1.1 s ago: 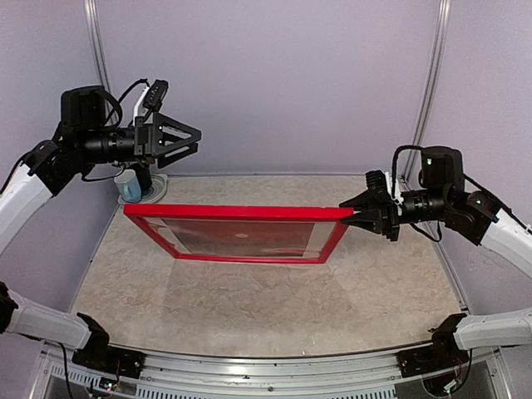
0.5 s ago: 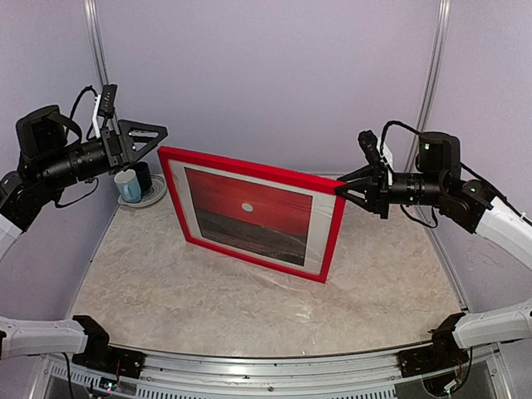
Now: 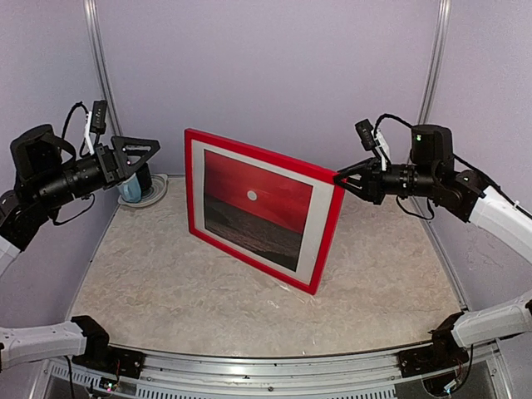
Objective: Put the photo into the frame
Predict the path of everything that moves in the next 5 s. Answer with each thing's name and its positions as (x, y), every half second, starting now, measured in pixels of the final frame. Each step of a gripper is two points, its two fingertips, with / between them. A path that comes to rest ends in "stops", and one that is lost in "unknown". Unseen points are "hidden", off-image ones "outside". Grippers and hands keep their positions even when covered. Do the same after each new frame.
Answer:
red picture frame with sunset photo: (253, 210) (247, 216) (241, 222) (236, 227) (238, 230) (240, 233) (245, 237) (250, 242) (258, 243) (268, 247) (273, 246)
robot's left gripper: (147, 153)/(157, 144) (147, 166)/(159, 158) (140, 186)/(158, 172) (144, 224)/(161, 206) (148, 235)/(165, 218) (156, 243)/(172, 227) (161, 246)/(177, 231) (165, 254)/(181, 238) (174, 258)/(189, 243) (185, 270)/(200, 255) (191, 273)/(207, 258)
robot's right gripper: (336, 178)/(339, 175) (331, 174)/(333, 172) (321, 182)/(322, 182) (323, 187)/(324, 188) (323, 196)/(324, 197) (325, 201)/(326, 204) (327, 204)/(328, 206) (329, 209)/(330, 212) (332, 207)/(333, 211) (334, 210)/(338, 216) (333, 202)/(340, 212)

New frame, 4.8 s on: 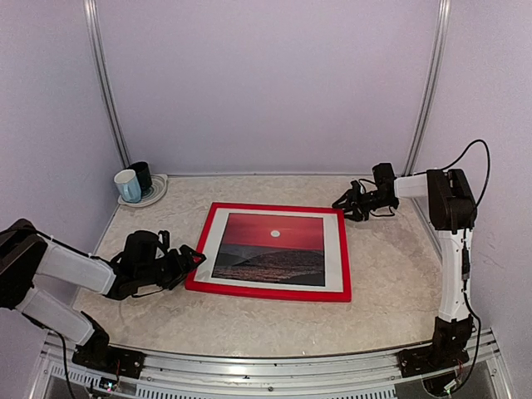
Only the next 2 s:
robot's left gripper: (188, 271)/(204, 257) (193, 269)/(209, 254) (178, 246)/(197, 229) (140, 213)/(165, 200) (119, 201)/(149, 198)
robot's right gripper: (334, 206)/(339, 214) (334, 197)/(343, 208) (350, 170)/(370, 182) (375, 182)/(401, 186) (409, 195)/(436, 194)

